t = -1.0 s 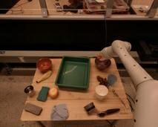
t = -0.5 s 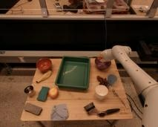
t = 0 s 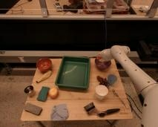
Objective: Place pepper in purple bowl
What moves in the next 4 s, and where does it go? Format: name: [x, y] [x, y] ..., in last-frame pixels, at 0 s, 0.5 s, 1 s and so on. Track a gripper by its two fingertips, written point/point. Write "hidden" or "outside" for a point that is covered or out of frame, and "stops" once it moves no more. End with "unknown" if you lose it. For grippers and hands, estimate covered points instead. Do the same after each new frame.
robot's right gripper: [98, 57]/[98, 56] [98, 57]/[97, 56] [99, 59]/[96, 54] [99, 59]/[96, 54] [99, 59]/[96, 54] [98, 58]/[97, 55] [98, 58]/[97, 55] [100, 62]/[95, 52] [101, 63]/[95, 51]

